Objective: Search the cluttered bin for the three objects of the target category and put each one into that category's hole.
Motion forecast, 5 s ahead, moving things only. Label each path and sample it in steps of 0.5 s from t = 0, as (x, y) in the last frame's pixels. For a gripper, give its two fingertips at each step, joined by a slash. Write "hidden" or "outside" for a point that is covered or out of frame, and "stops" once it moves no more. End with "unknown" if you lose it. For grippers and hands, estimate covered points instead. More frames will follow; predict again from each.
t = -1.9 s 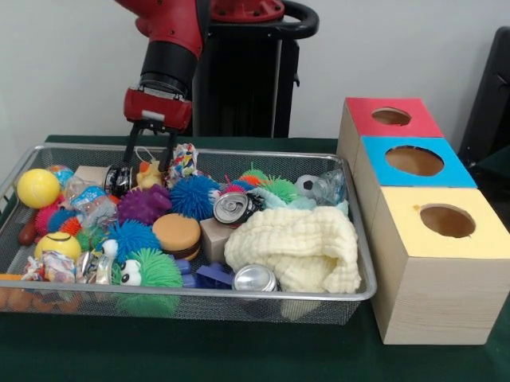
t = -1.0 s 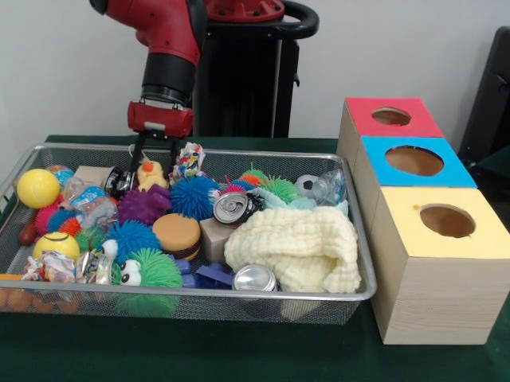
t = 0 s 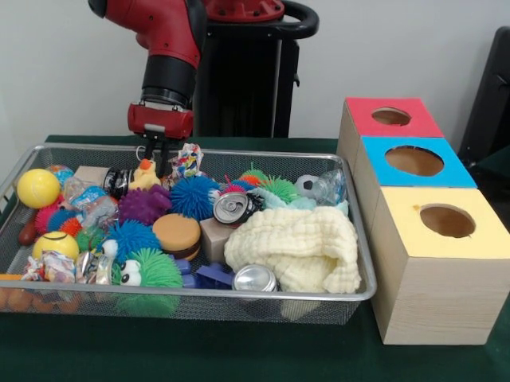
yellow plush duck: (145, 177) (148, 177) (152, 175) (152, 172) (150, 170) (149, 168) (150, 163) (150, 152) (148, 137) (164, 130) (189, 130)
gripper: (150, 174)/(148, 174) (150, 174)/(148, 174) (158, 173)/(156, 172) (155, 166)/(153, 165) (153, 163)/(151, 162) (153, 162)/(151, 162) (153, 159)/(151, 159) (154, 146)/(152, 145) (151, 132)/(149, 131) (165, 121)/(163, 121) (193, 124)/(191, 123)

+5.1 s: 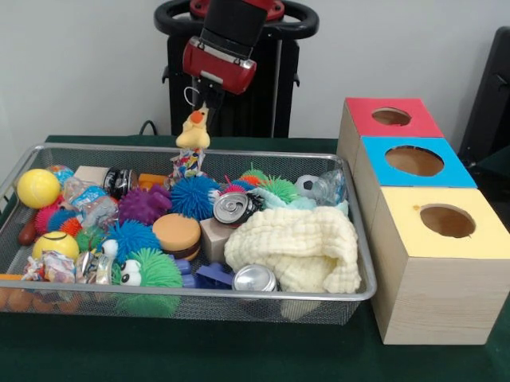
yellow plush duck: (194, 131) (206, 131) (222, 113) (237, 98) (260, 95) (282, 99) (299, 100) (306, 95) (306, 93) (317, 95) (325, 97)
gripper: (195, 123)/(193, 122) (210, 122)/(208, 121) (225, 107)/(224, 106) (241, 87)/(239, 86) (264, 85)/(263, 84) (286, 90)/(284, 89) (303, 92)/(302, 91) (311, 83)/(310, 82) (310, 82)/(308, 81) (325, 86)/(323, 85) (333, 89)/(332, 88)

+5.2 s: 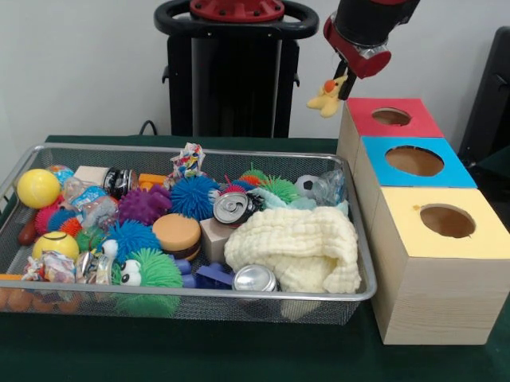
yellow plush duck: (327, 98) (327, 98) (330, 98) (351, 97) (380, 101) (410, 99) (414, 93) (394, 93) (381, 97) (377, 99) (379, 102)
gripper: (334, 89)/(333, 88) (334, 90)/(333, 88) (337, 89)/(336, 88) (356, 88)/(355, 87) (385, 91)/(384, 90) (415, 89)/(414, 88) (421, 84)/(419, 83) (401, 85)/(400, 84) (386, 89)/(385, 88) (384, 96)/(383, 94) (386, 97)/(385, 96)

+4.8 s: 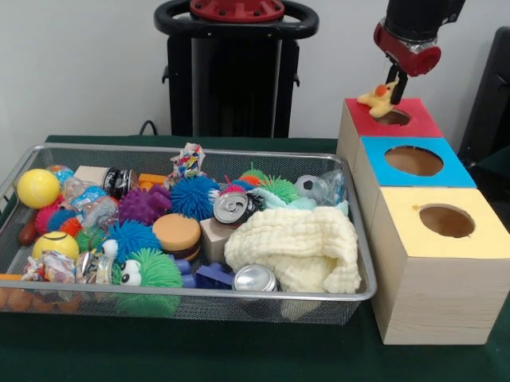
yellow plush duck: (379, 100) (380, 103) (382, 118) hidden hidden hidden hidden (389, 119) (391, 118) (386, 120) (386, 118)
gripper: (386, 96)/(385, 95) (388, 102)/(386, 101) (381, 131)/(379, 130) (371, 150)/(370, 150) (366, 141)/(365, 140) (382, 145)/(363, 136) (382, 145)/(363, 136) (382, 137)/(365, 127) (385, 133)/(368, 121) (374, 126)/(370, 123) (373, 122)/(371, 121)

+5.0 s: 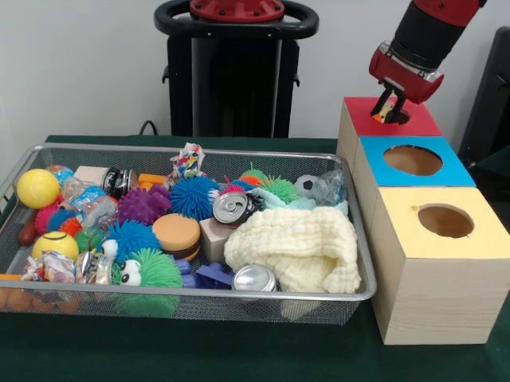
gripper: (373, 122)/(371, 121) (373, 120)/(372, 119) (384, 120)/(369, 111) (365, 112)/(346, 100) (350, 107)/(329, 93) (321, 116)/(299, 102) (300, 141)/(276, 129) (304, 150)/(279, 138) (288, 147)/(261, 134) (220, 141)/(193, 129) (191, 137)/(164, 126)

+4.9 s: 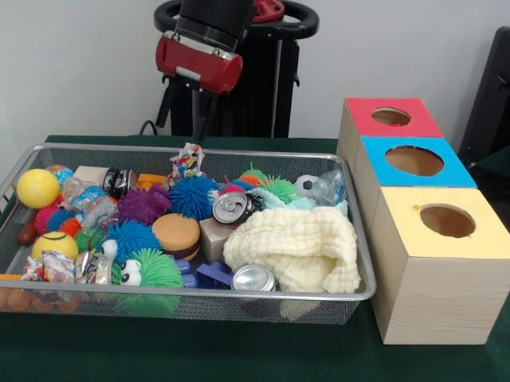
gripper: (190, 137)/(163, 126) (241, 138)/(212, 129) (253, 137)/(222, 128) (232, 141)/(201, 133) (224, 148)/(193, 138) (210, 156)/(176, 146) (132, 103)/(98, 93) (127, 71)/(93, 62) (226, 95)/(192, 92) (245, 100)/(210, 99) (193, 108)/(159, 104)

